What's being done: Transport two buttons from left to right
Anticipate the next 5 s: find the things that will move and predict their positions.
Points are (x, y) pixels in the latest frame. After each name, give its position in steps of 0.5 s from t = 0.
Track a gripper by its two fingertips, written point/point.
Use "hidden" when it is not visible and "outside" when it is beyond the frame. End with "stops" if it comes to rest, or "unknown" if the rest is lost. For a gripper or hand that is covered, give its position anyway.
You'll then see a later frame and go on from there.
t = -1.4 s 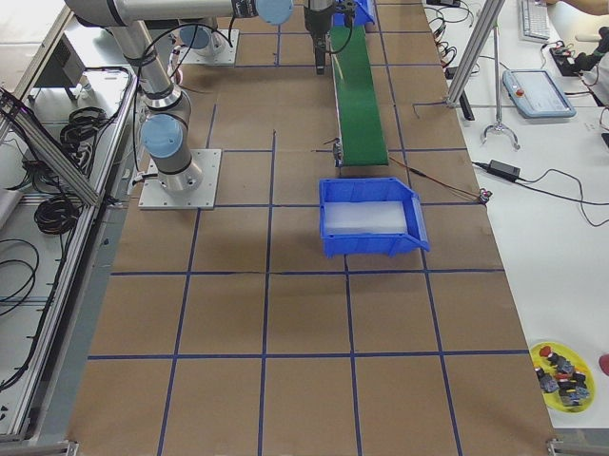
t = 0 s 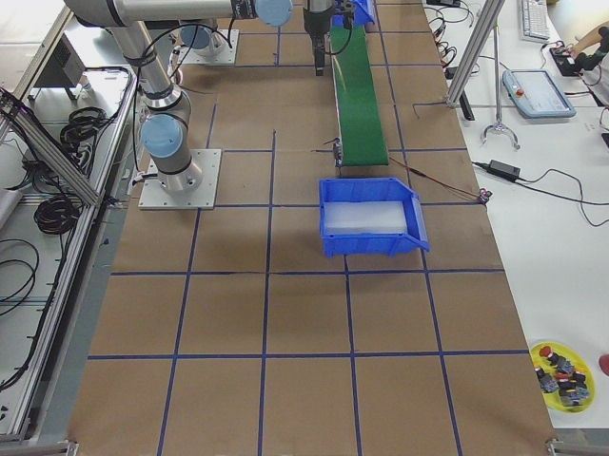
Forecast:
robot's left gripper: outside outside outside outside outside/(320, 4) (318, 5)/(318, 14) (317, 8)/(317, 17) (319, 11)/(319, 15) outside outside outside/(346, 1)

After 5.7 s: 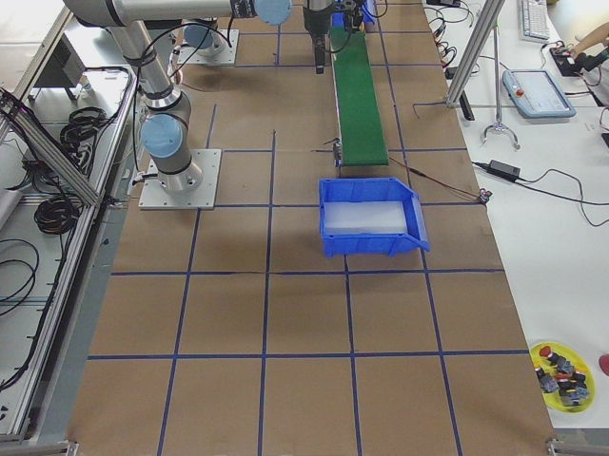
yellow-capped push button: (353, 27) (352, 34) (352, 40) (353, 43) (353, 46) (353, 49) (354, 52) (354, 55) (354, 59) (354, 62) (355, 65)
robot's left gripper: (350, 28)/(352, 33) (348, 36)/(350, 41) (350, 31)/(353, 39) (351, 1)/(356, 12) outside outside outside outside outside/(341, 6) (340, 4)/(340, 13) (339, 8)/(340, 17)

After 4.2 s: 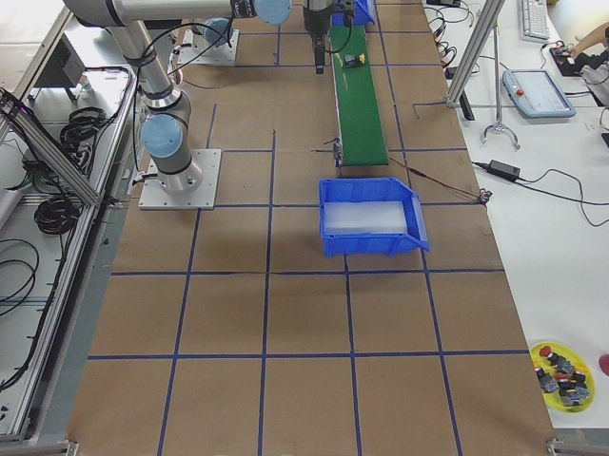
yellow-capped push button: (354, 60) (355, 63) (355, 66) (356, 70) (356, 72) (356, 75) (357, 79) (358, 82) (358, 85) (359, 88) (359, 92)
robot's left gripper: (341, 0)/(341, 9) (339, 6)/(340, 16) (339, 9)/(340, 17) (342, 8)/(342, 12) outside outside outside/(351, 3) (349, 21)/(351, 26) (348, 30)/(350, 35) (348, 29)/(350, 35) (352, 15)/(357, 25)

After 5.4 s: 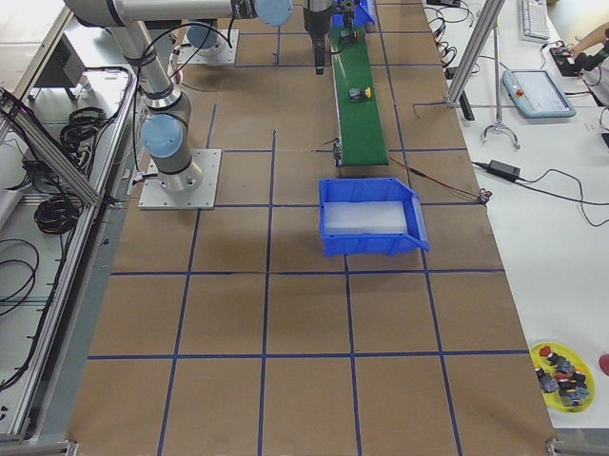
yellow-capped push button: (360, 94) (360, 97) (360, 100) (361, 103) (362, 107) (362, 110) (363, 114) stops
robot's left gripper: outside/(356, 6) outside outside stops
robot's right gripper: (318, 56)/(320, 74) (323, 58)/(324, 77) (337, 69)/(339, 87) (346, 80)/(348, 98) (353, 90)/(355, 108) (363, 98)/(365, 116) (365, 101)/(368, 119) (362, 109)/(364, 126) (359, 116)/(362, 133) (360, 123)/(361, 130) (361, 113)/(361, 121)

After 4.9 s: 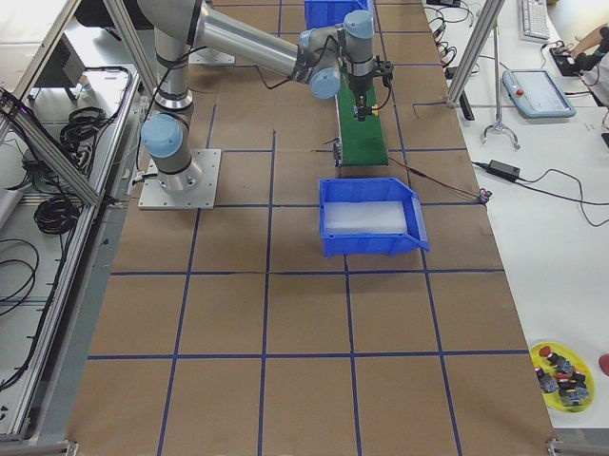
yellow-capped push button: (365, 111) (361, 152) (357, 194) (350, 208) (346, 219) stops
red-capped push button: hidden hidden (353, 69) (354, 73) (354, 76) (355, 79) (356, 82) (356, 86) (357, 90) (358, 93) (358, 97)
robot's right gripper: (361, 112)/(362, 121) (357, 147)/(357, 157) (352, 194)/(353, 204) (347, 212)/(348, 223) (340, 218)/(341, 228) (346, 214)/(349, 234) (352, 205)/(356, 228) (362, 164)/(365, 187) (359, 103)/(361, 124) (350, 79)/(351, 96) (348, 76)/(349, 93)

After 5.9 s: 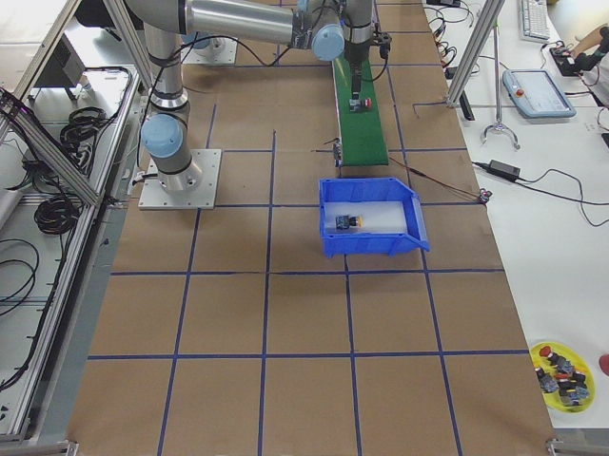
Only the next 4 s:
red-capped push button: (360, 105) (361, 108) (361, 112) (362, 116) (364, 118) (368, 115) (376, 136) (385, 164) (388, 196)
robot's right gripper: (355, 83)/(355, 99) (363, 89)/(364, 106) (368, 98)/(369, 116) (364, 106)/(365, 123) (359, 116)/(359, 128) (362, 118)/(362, 125) (376, 122)/(377, 131) (381, 163)/(383, 173) (383, 196)/(386, 207)

